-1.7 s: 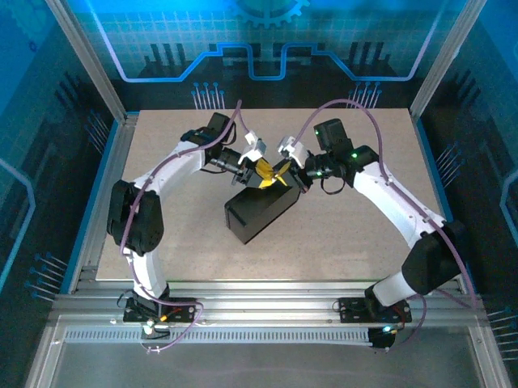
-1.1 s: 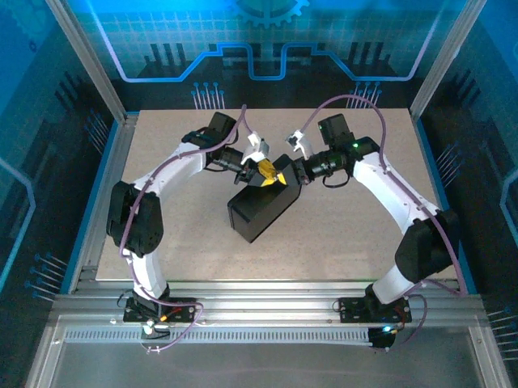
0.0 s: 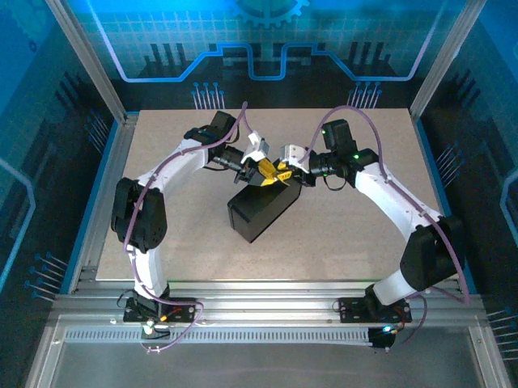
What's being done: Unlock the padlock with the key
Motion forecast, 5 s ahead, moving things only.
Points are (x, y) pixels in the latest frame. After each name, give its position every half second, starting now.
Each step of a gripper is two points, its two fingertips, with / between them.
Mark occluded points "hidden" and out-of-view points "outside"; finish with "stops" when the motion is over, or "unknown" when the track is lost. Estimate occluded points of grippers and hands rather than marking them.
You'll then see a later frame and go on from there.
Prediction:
black box with Starry Night lid: (265, 200) (267, 201) (270, 203) (273, 205) (278, 207) (282, 209) (280, 210) (277, 210) (276, 209) (275, 207) (271, 208)
small metal padlock: (276, 176) (277, 178) (278, 179) (278, 181) (282, 182) (284, 183) (284, 184) (283, 185) (282, 186) stops
keys on a ring: (283, 178) (284, 178) (285, 178) (287, 178) (291, 179) (295, 180) (294, 182) (292, 185) (290, 187) (289, 187) (286, 187)
robot's left gripper: (274, 175)/(273, 180) (274, 175)/(273, 180) (276, 174)/(276, 177) (278, 167)/(277, 175) (268, 165)/(269, 175) (280, 168)/(281, 182) (287, 175)/(287, 185) (286, 183)/(286, 187) (285, 183)/(286, 187) (283, 180)/(284, 184) (280, 184)/(280, 188)
robot's right gripper: (279, 176)/(280, 169) (279, 174)/(279, 174) (283, 176)/(283, 176) (288, 176)/(288, 176) (290, 173)/(290, 173) (294, 176)/(294, 176) (293, 178)/(293, 177) (291, 181)/(291, 181) (290, 182)/(290, 182) (286, 183)/(286, 183) (294, 171)/(300, 175)

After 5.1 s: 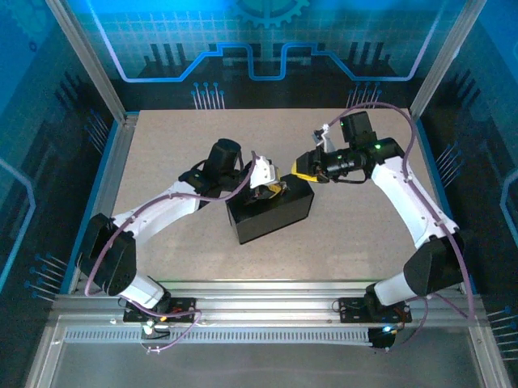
black box with Starry Night lid: (270, 209) (269, 212) (268, 215) (267, 216) (268, 216) (269, 215) (269, 215) (269, 215) (265, 214) (270, 220) (272, 214)
small metal padlock: (278, 187) (278, 188) (277, 190) (277, 191) (276, 192) (277, 193) (277, 195) (277, 194) (274, 192) (281, 200) (284, 196)
keys on a ring: (285, 187) (285, 190) (286, 193) (285, 194) (287, 193) (292, 197) (293, 202) (290, 201) (286, 200) (291, 209) (293, 205)
robot's left gripper: (279, 184)/(280, 189) (279, 188)/(279, 192) (279, 190)/(279, 194) (279, 190)/(279, 194) (278, 176)/(280, 187) (270, 166)/(274, 177) (262, 166)/(268, 177) (248, 166)/(258, 175) (240, 179)/(250, 186) (235, 181)/(246, 188) (240, 182)/(250, 189)
robot's right gripper: (293, 171)/(298, 174) (287, 184)/(291, 181) (281, 189)/(284, 186) (281, 187)/(282, 187) (284, 184)/(284, 184) (287, 186)/(288, 186) (285, 190)/(291, 186) (278, 203)/(283, 190) (276, 198)/(278, 191) (284, 203)/(285, 196) (290, 192)/(292, 185)

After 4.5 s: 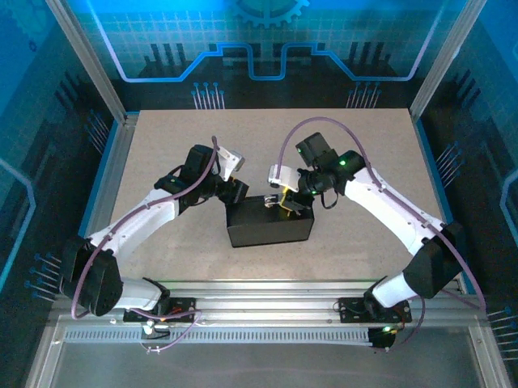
black box with Starry Night lid: (270, 220) (272, 214) (275, 208) (278, 202) (285, 187) (286, 176) stops
small metal padlock: (281, 200) (284, 196) (287, 193) (290, 189) (292, 175) (291, 163) hidden hidden hidden (359, 190) hidden
keys on a ring: (291, 209) (293, 205) (294, 202) (295, 198) (299, 189) hidden hidden hidden (356, 199) stops
robot's left gripper: (235, 181)/(246, 188) (240, 182)/(250, 189) (242, 181)/(253, 186) (249, 180)/(259, 185) (261, 193)/(270, 198) (264, 193)/(273, 197) (260, 190)/(270, 195) (247, 177)/(259, 182) (241, 173)/(254, 177) (235, 169)/(248, 173) (234, 171)/(247, 173)
robot's right gripper: (283, 202)/(285, 195) (290, 193)/(291, 185) (292, 189)/(295, 182) (295, 188)/(301, 184) (297, 175)/(304, 173) (292, 163)/(298, 163) (298, 152)/(304, 153) (354, 176)/(359, 178) (354, 187)/(366, 194) (310, 153)/(336, 156) (275, 179)/(301, 173)

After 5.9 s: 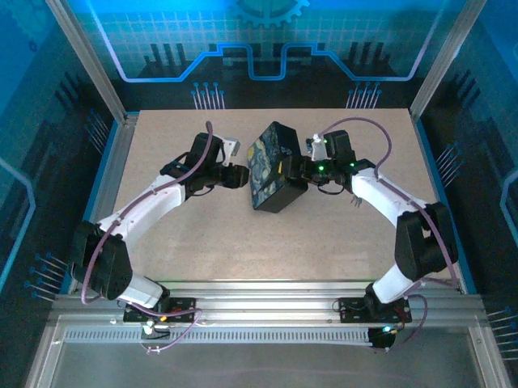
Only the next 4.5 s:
black box with Starry Night lid: (277, 167) (260, 169) (257, 165) (262, 163) (266, 165) (244, 167) (227, 169) (225, 170) stops
robot's left gripper: (232, 172)/(246, 175) (224, 177)/(238, 177) (217, 170)/(232, 169) (223, 164)/(237, 163) (225, 165)/(239, 165) (204, 157)/(221, 155) (175, 165)/(202, 158) (158, 178)/(185, 173) (166, 179)/(192, 177) (167, 178)/(194, 177)
robot's right gripper: (280, 170)/(297, 175) (271, 175)/(284, 185) (265, 175)/(281, 183) (279, 166)/(292, 178) (280, 171)/(297, 179) (248, 178)/(265, 183) (262, 175)/(279, 178) (325, 188)/(351, 184) (333, 190)/(360, 187) (334, 185)/(361, 182)

